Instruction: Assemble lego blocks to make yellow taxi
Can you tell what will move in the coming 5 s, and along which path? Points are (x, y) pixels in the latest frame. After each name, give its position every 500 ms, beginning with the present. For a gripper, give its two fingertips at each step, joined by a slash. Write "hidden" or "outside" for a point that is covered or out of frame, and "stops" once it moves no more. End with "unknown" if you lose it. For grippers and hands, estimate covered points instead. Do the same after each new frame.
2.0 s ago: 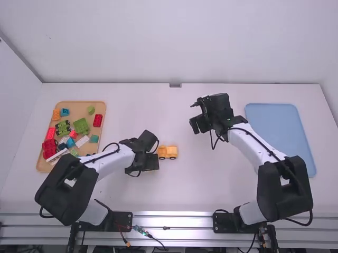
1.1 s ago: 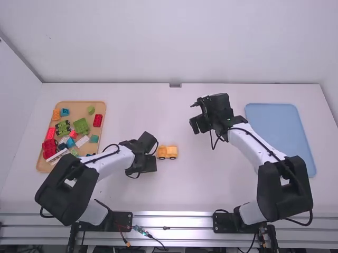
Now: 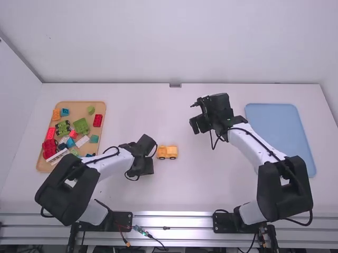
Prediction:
yellow lego brick: hidden hidden hidden hidden hidden (164, 141) (167, 141) (168, 146) (169, 152) (170, 155) (170, 155)
robot's left gripper: (138, 172)/(150, 170) (142, 170)/(148, 169) (143, 170)/(147, 169) (146, 152)/(151, 152) (155, 138)/(159, 139) (162, 146)/(165, 148) (166, 144)/(168, 146) (168, 150)/(168, 152) (170, 155)/(170, 156) (169, 158)/(169, 160) (169, 158)/(169, 159)
robot's right gripper: (190, 122)/(208, 113) (190, 122)/(208, 113) (190, 122)/(208, 113) (190, 120)/(208, 111) (188, 121)/(203, 107) (180, 141)/(183, 118) (179, 152)/(175, 127) (178, 157)/(171, 132) (175, 163)/(167, 140) (174, 160)/(168, 145) (173, 160)/(168, 148)

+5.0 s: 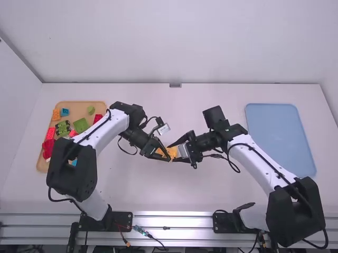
yellow lego brick: (170, 155) (172, 154) (173, 149) (177, 137) (181, 128) (188, 124) (188, 128) (186, 128) (184, 126) (184, 121) (184, 115)
robot's left gripper: (169, 158)/(169, 159) (169, 158)/(169, 160) (169, 150)/(170, 160) (168, 122)/(170, 139) (170, 115)/(170, 135) (175, 112)/(174, 134) (169, 110)/(174, 132) (174, 118)/(174, 140) (171, 114)/(173, 136) (170, 105)/(173, 129) (169, 104)/(174, 127)
robot's right gripper: (173, 160)/(168, 148) (172, 158)/(169, 150) (173, 158)/(170, 150) (181, 137)/(181, 130) (184, 131)/(185, 125) (190, 127)/(192, 122) (190, 131)/(191, 126) (186, 135)/(187, 129) (186, 129)/(187, 124) (187, 125)/(188, 122) (187, 116)/(188, 116)

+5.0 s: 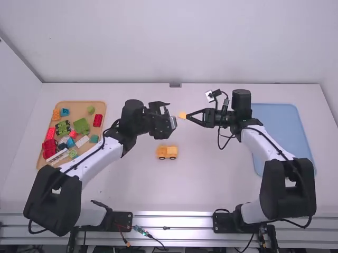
yellow lego brick: (184, 115) (185, 119) (181, 124) (180, 125) (178, 127) stops
robot's left gripper: (169, 104)/(174, 127) (171, 108)/(176, 133) (172, 114)/(174, 140) (167, 113)/(168, 140) (167, 114)/(169, 140) (173, 116)/(174, 140) (173, 120)/(174, 136) (173, 120)/(174, 134) (174, 123)/(174, 133) (174, 124)/(174, 133) (174, 126)/(174, 132)
robot's right gripper: (187, 116)/(188, 116) (189, 120)/(190, 119) (184, 125)/(184, 123) (184, 127)/(183, 124) (183, 127)/(182, 125) (178, 130)/(177, 127) stops

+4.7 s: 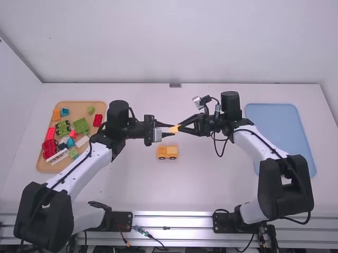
yellow lego brick: (175, 129) (175, 128) (173, 123) (167, 115) (167, 115) (170, 119) (172, 122) (175, 124) (176, 126) stops
robot's left gripper: (174, 127)/(174, 131) (174, 126)/(174, 132) (174, 123)/(174, 129) (161, 110)/(163, 113) (167, 113)/(167, 114) (168, 117)/(168, 117) (172, 121)/(171, 122) (172, 122)/(171, 122) (175, 124)/(175, 125) stops
robot's right gripper: (179, 129)/(178, 127) (179, 129)/(178, 127) (180, 133)/(178, 123) (184, 136)/(187, 116) (177, 135)/(179, 109) (176, 137)/(176, 110) (175, 134)/(174, 115) (176, 132)/(175, 117) (174, 131)/(174, 121) stops

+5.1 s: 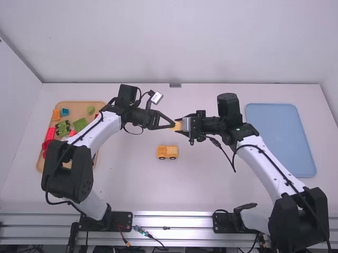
yellow lego brick: (176, 126) (175, 124) (174, 124) (174, 124) (174, 124) (174, 124) (175, 123) (175, 124) (174, 131) (172, 135) (171, 135)
robot's left gripper: (175, 124)/(175, 125) (173, 123)/(173, 123) (173, 122)/(172, 123) (172, 122)/(172, 123) (173, 122)/(172, 123) (173, 122)/(172, 123) (174, 119)/(170, 124) (162, 116)/(166, 134) (165, 118)/(163, 144) (170, 116)/(169, 142) (169, 124)/(169, 143)
robot's right gripper: (176, 130)/(176, 121) (177, 129)/(177, 119) (176, 129)/(176, 118) (176, 129)/(176, 120) (176, 130)/(175, 119) (175, 129)/(175, 121) (176, 128)/(176, 120) (179, 126)/(181, 119) (177, 137)/(177, 130) (173, 140)/(173, 132) (172, 139)/(173, 131)

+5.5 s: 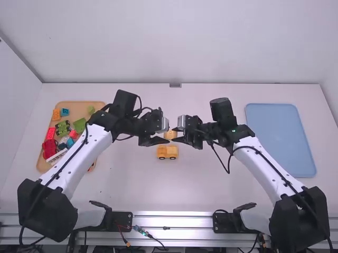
yellow lego brick: (171, 135) (171, 135) (171, 135) (169, 131) (160, 128) (151, 132) hidden hidden hidden hidden (142, 156)
robot's left gripper: (169, 128)/(169, 141) (169, 130)/(169, 141) (170, 132)/(170, 140) (169, 132)/(169, 139) (160, 120)/(164, 125) (142, 141)/(148, 143) (137, 152)/(143, 153) (138, 153)/(143, 153) (130, 153)/(150, 153) (126, 151)/(147, 151) (128, 155)/(148, 154)
robot's right gripper: (172, 139)/(173, 131) (172, 138)/(173, 131) (172, 139)/(173, 132) (172, 147)/(174, 122) (181, 132)/(190, 112) (187, 118)/(204, 103) (186, 125)/(204, 113) stops

